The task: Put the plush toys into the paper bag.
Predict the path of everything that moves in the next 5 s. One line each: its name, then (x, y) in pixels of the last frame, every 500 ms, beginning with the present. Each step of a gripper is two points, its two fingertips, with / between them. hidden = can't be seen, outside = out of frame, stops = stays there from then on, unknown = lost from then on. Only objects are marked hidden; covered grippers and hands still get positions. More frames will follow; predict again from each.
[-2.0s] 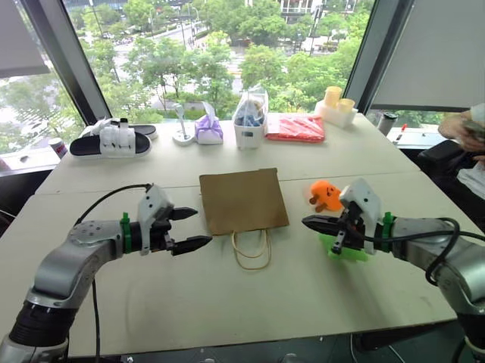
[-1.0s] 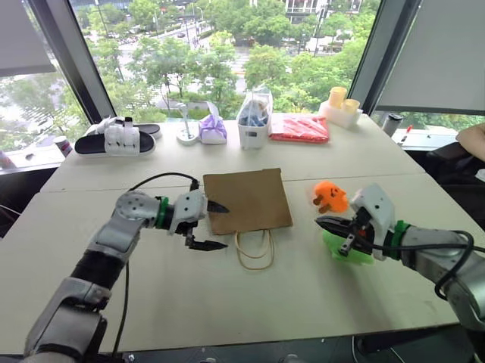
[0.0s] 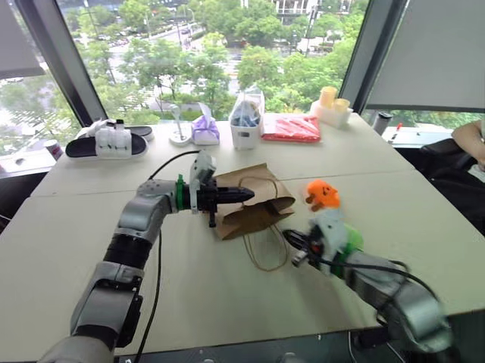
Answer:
brown paper bag: (246, 201) (237, 200) (229, 198) (234, 202) (239, 206) (239, 208) (237, 209) (235, 208) (234, 211) stops
green plush toy: (343, 242) (343, 242) (343, 242) (343, 241) (344, 239) (307, 229) (246, 214) (237, 215) (237, 221) (239, 225) (240, 225)
orange plush toy: (327, 196) (327, 196) (327, 196) (327, 196) (327, 196) (327, 196) (327, 196) (326, 196) (324, 195) (318, 195) (292, 200)
left gripper: (254, 193)/(254, 195) (244, 144)/(244, 147) (236, 144)/(236, 147) (243, 161)/(243, 163) (249, 177)/(249, 180) (251, 178)/(251, 180) (253, 172)/(254, 175) (252, 172)/(252, 174) (249, 174)/(249, 176) stops
right gripper: (283, 231)/(283, 234) (236, 220)/(235, 222) (246, 219)/(245, 222) (291, 224)/(282, 230) (336, 230)/(320, 239) (305, 223)/(294, 232) (241, 208)/(233, 219) (266, 198)/(253, 207) (305, 192)/(287, 199) (320, 190)/(301, 197) (292, 193)/(278, 204)

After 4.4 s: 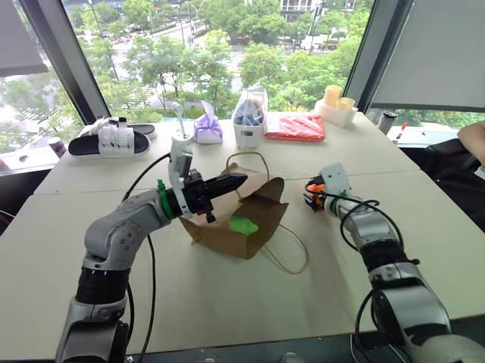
brown paper bag: (236, 213) (234, 213) (233, 214) (230, 215) (232, 216) (233, 217) (238, 210) (244, 201) (255, 197) (259, 197) (261, 197)
green plush toy: (239, 225) (240, 225) (241, 225) (242, 224) (244, 224) (246, 226) (247, 216) (249, 203) (256, 198) (262, 198) (264, 198)
orange plush toy: (323, 194) (297, 199) (272, 204) (249, 201) (246, 206) (246, 208) (252, 201) (259, 193) (269, 188) (274, 189) (276, 189)
left gripper: (247, 175)/(247, 178) (250, 175)/(250, 178) (253, 175)/(253, 178) (260, 178)/(260, 181) (251, 177)/(251, 179) (251, 177)/(251, 179) (245, 169)/(245, 171) (236, 158)/(236, 161) (225, 166)/(226, 168) (211, 181)/(227, 192) (213, 197)/(227, 214)
right gripper: (325, 189)/(306, 196) (298, 192)/(283, 202) (270, 195)/(259, 209) (244, 193)/(240, 214) (280, 180)/(262, 202) (305, 216)/(282, 233) (303, 203)/(287, 214) (296, 173)/(290, 179) (289, 161)/(289, 164) (317, 153)/(294, 164) (357, 148)/(333, 152)

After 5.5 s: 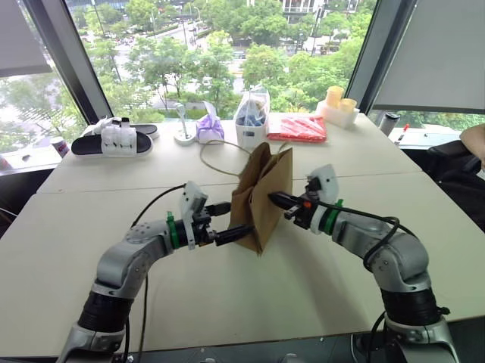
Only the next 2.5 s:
brown paper bag: (261, 197) (261, 197) (266, 196) (271, 194) (269, 199) (267, 204)
left gripper: (237, 204)/(255, 228) (242, 201)/(261, 218) (248, 199)/(257, 206) (246, 193)/(248, 195) (238, 194)/(240, 196) (230, 195)/(232, 197)
right gripper: (268, 194)/(268, 196) (268, 198)/(268, 201) (293, 199)/(293, 201) (333, 199)/(333, 202) (346, 201)/(346, 203) (358, 202)/(358, 204)

